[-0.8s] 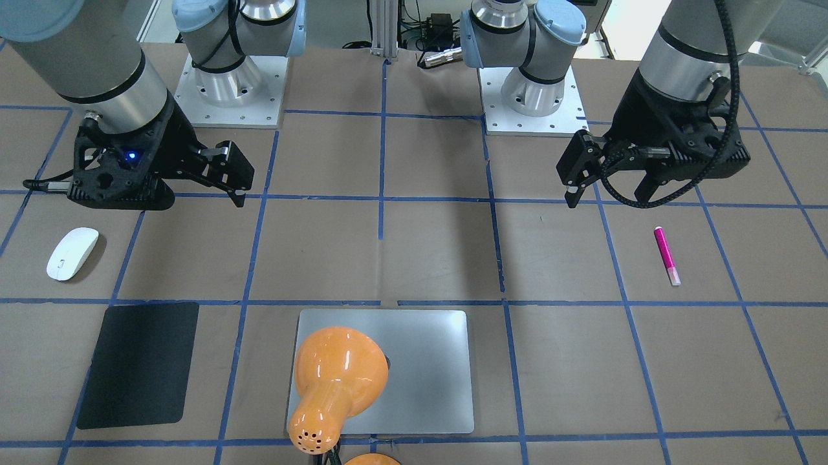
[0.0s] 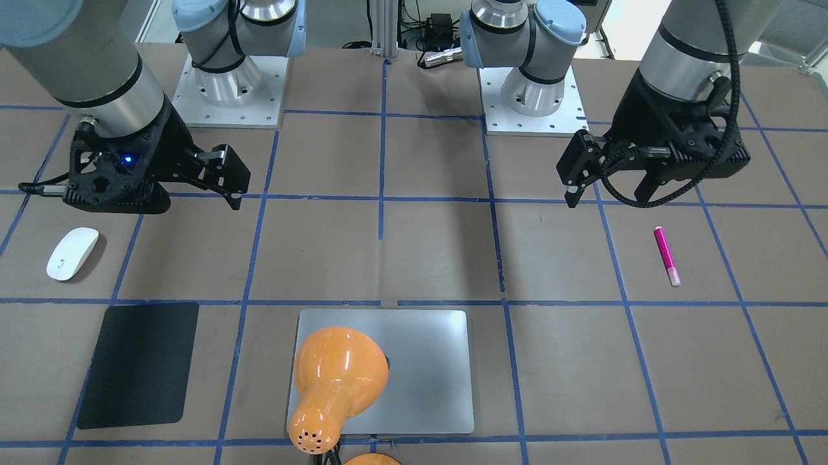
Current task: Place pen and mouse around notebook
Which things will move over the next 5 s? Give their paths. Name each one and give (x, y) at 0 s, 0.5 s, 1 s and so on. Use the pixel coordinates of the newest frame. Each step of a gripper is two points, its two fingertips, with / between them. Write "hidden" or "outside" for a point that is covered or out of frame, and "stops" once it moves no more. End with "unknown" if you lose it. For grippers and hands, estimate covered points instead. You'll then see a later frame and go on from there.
pink pen: (666, 256) (666, 256) (666, 256) (666, 256) (666, 256) (652, 261) (638, 265) (606, 268) (519, 264) (431, 259) (379, 257)
white computer mouse: (72, 253) (72, 253) (72, 253) (72, 253) (72, 253) (72, 253) (72, 253) (70, 259) (62, 282) (54, 306) (61, 326)
robot's left gripper: (635, 201)/(571, 203) (655, 192)/(591, 195) (716, 232)/(665, 238) (698, 274)/(655, 275) (692, 271)/(652, 271) (677, 269)/(660, 269) (672, 269)/(665, 270) (616, 285)/(610, 289) (502, 289)/(498, 296) (421, 269)/(418, 276) (384, 258)/(380, 264)
robot's right gripper: (237, 205)/(171, 203) (221, 214)/(155, 211) (135, 221)/(70, 216) (60, 224)/outside (62, 252)/(8, 245) (89, 253)/(43, 247) (92, 251)/(47, 246) (93, 253)/(49, 248) (87, 255)/(58, 252) (66, 282)/(31, 280) (92, 328)/(55, 331)

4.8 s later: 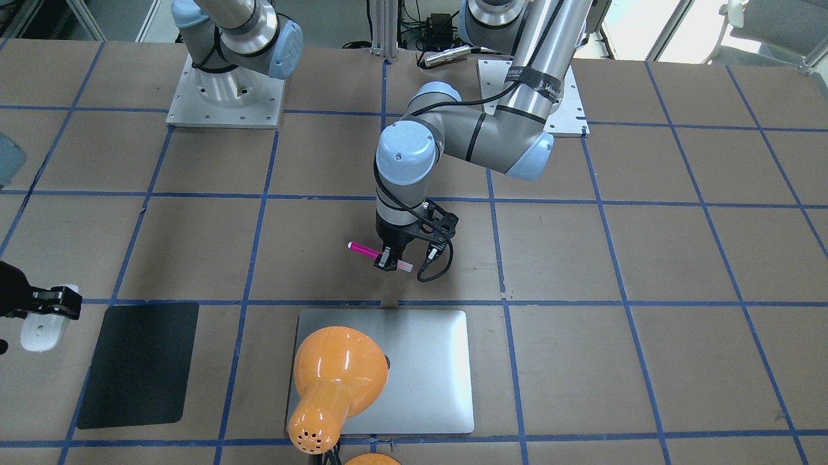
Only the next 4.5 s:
white computer mouse: (49, 319) (78, 335) (106, 350) (118, 363) (127, 370) stops
robot's left gripper: (394, 260)/(391, 267) (387, 259)/(383, 265) (402, 250)/(387, 269) (458, 224)/(415, 241) (547, 160)/(495, 163) (610, 159)/(551, 156) (630, 168)/(569, 171) stops
robot's right gripper: (77, 314)/(40, 315) (115, 336)/(78, 340) (133, 344)/(97, 349) (142, 369)/(107, 372) (155, 364)/(114, 364) (158, 364)/(103, 364) (213, 283)/(149, 282) (248, 183)/(182, 179) (252, 185)/(188, 182) (253, 187)/(188, 185)

